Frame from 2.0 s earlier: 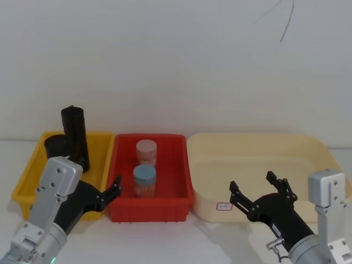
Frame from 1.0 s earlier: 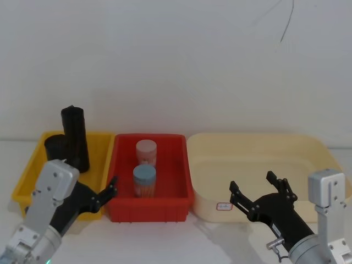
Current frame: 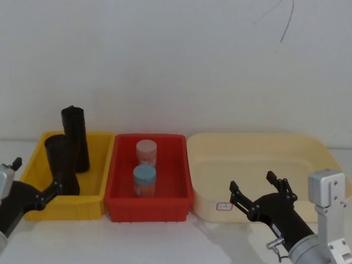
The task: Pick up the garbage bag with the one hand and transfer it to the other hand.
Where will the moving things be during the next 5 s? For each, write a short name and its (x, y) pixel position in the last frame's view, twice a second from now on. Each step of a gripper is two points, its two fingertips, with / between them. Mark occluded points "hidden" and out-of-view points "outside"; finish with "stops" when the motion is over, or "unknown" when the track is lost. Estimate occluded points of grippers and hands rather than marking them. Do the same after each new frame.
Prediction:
black garbage bag roll: (62, 165) (62, 165) (62, 165) (62, 165) (62, 161) (70, 124) (105, 96) (131, 107) (157, 118) (183, 128) (184, 129)
robot's left gripper: (22, 159)/(60, 174) (25, 152)/(63, 165) (37, 147)/(72, 159) (48, 144)/(76, 152) (57, 137)/(74, 142) (64, 99)/(80, 103) (99, 68)/(114, 74) (154, 85)/(168, 92) (177, 97)/(190, 103) (181, 99)/(194, 106) (182, 100)/(195, 107)
robot's right gripper: (231, 185)/(267, 175) (231, 185)/(267, 175) (231, 185)/(267, 175) (231, 185)/(267, 175) (231, 185)/(267, 175) (231, 185)/(267, 175) (231, 185)/(267, 175) (231, 185)/(267, 175) (231, 185)/(267, 175) (230, 185)/(265, 173) (204, 177)/(237, 159)

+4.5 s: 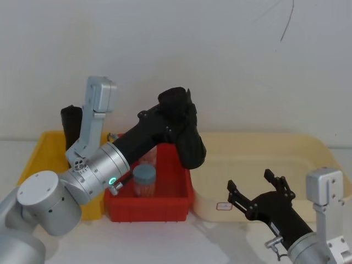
black garbage bag roll: (183, 128) (184, 129) (184, 129) (184, 129) (184, 129) (183, 130) (197, 128) (233, 122) (268, 117) (291, 160) (295, 170)
robot's left gripper: (181, 99)/(194, 106) (182, 100)/(195, 107) (182, 100)/(195, 107) (182, 100)/(195, 107) (182, 100)/(195, 107) (182, 100)/(196, 107) (177, 98)/(202, 110) (175, 97)/(203, 112) (175, 97)/(203, 112) (175, 97)/(203, 112) (158, 95)/(187, 108)
robot's right gripper: (230, 185)/(265, 173) (204, 177)/(237, 159) (184, 171)/(214, 150) (177, 160)/(207, 139) (169, 154)/(194, 136) (170, 149)/(185, 138) (173, 145)/(188, 134) (201, 134)/(216, 125) (252, 133)/(268, 126) (282, 144)/(308, 132) (275, 139)/(304, 120)

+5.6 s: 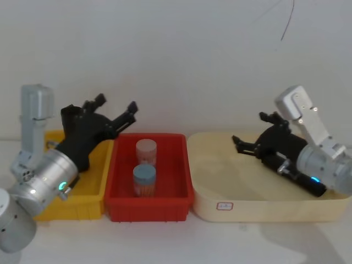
robot's left gripper: (103, 95)/(135, 104) (66, 103)/(100, 110) (55, 108)/(89, 114) (52, 109)/(86, 115) stops
robot's right gripper: (234, 139)/(259, 116) (187, 154)/(209, 129) (140, 166)/(159, 141) (120, 167)/(138, 143) (122, 172)/(140, 149) (134, 173)/(151, 151) (138, 178)/(154, 154) (131, 187)/(146, 162) (128, 187)/(143, 162) (130, 180)/(145, 156) (130, 185)/(145, 161)

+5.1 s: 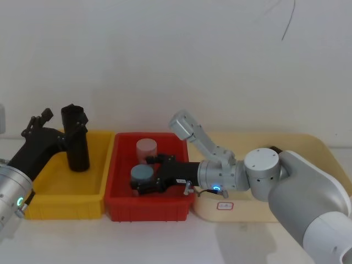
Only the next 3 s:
toothpick jar with blue lid: (142, 182) (143, 180) (145, 162) (168, 129) (198, 141) (229, 164) (254, 183)
robot's right gripper: (130, 185)/(145, 161) (132, 179)/(143, 162) (134, 160)/(145, 145) (156, 121)/(169, 105) (201, 121)/(216, 106) (235, 155)/(250, 139) (239, 159)/(261, 139)

